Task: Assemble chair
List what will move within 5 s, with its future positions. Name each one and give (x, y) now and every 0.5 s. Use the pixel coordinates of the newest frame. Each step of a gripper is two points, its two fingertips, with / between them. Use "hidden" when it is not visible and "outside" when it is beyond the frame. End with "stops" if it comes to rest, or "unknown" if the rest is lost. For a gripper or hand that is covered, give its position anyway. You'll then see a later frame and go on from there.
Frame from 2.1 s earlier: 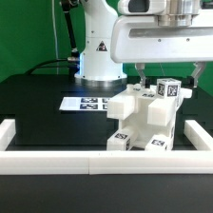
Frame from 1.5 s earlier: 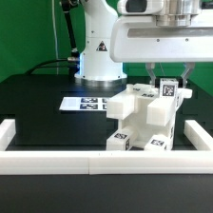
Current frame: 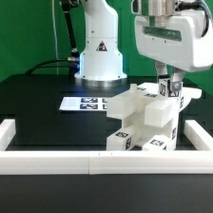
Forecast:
white chair assembly: (151, 116) (151, 116) (151, 116) (151, 116) (151, 116) (151, 116) (151, 116) (156, 116) (159, 116) (162, 116) (163, 116)
gripper: (165, 86)/(173, 89) (160, 83)/(180, 91) (154, 83)/(188, 88) (152, 86)/(190, 87) (150, 88)/(187, 86) (160, 87)/(177, 86) (160, 86)/(176, 87) (162, 86)/(176, 88) (166, 85)/(176, 89) (162, 83)/(182, 90) (159, 69)/(190, 72)

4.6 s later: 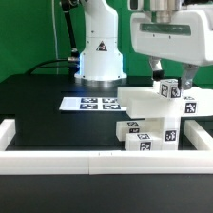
gripper: (160, 81)/(183, 88) (157, 67)/(188, 70) (157, 67)/(187, 70) (153, 61)/(189, 60) (149, 59)/(184, 57) (145, 61)/(179, 57) (144, 63)/(177, 59) (144, 72)/(174, 69) (143, 72)/(174, 69) (140, 77)/(170, 74) (140, 77)/(170, 74)

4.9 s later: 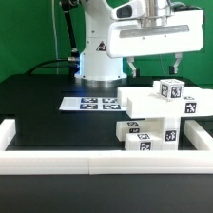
gripper: (140, 77)/(170, 74) (139, 82)/(168, 80) (134, 94)/(163, 93) (133, 95)/(162, 95) (140, 100)/(169, 100) (140, 100)/(168, 100) (146, 101)/(174, 101) (142, 102)/(170, 102) (143, 103)/(170, 103) (142, 106)/(169, 106) (141, 108)/(169, 109)

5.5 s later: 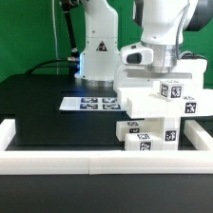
white cube nut with tags: hidden hidden hidden hidden hidden hidden (145, 59) (150, 59) (153, 62) (155, 68) (156, 72)
gripper: (141, 110)/(169, 111) (147, 112)/(166, 112) (150, 112)/(162, 112) (143, 103)/(155, 103) (141, 76)/(154, 76) (141, 76)/(154, 75) (138, 52)/(152, 51) (138, 56)/(152, 55) (148, 59)/(163, 58) (148, 64)/(163, 63) (147, 72)/(162, 71)

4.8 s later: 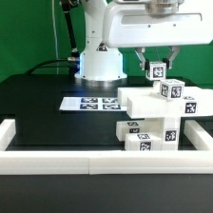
white cube nut with tags: (156, 71) (157, 73) (157, 75) (156, 76) (156, 77) stops
gripper: (148, 69)/(163, 68) (149, 73)/(163, 72) (149, 73)/(163, 73) (149, 76)/(163, 75) (148, 76)/(163, 75) (148, 76)/(163, 75) (148, 75)/(163, 76) (149, 75)/(164, 77) (149, 74)/(165, 78) (142, 72)/(175, 77) (143, 75)/(177, 75)

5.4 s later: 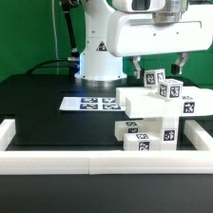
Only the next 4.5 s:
gripper: (143, 77)/(173, 74) (145, 77)/(168, 74) (150, 76)/(164, 75) (149, 75)/(164, 76) (148, 75)/(162, 77) (149, 75)/(162, 78) (144, 74)/(174, 78) (142, 78)/(176, 79) (141, 80)/(173, 77) (144, 80)/(166, 77)

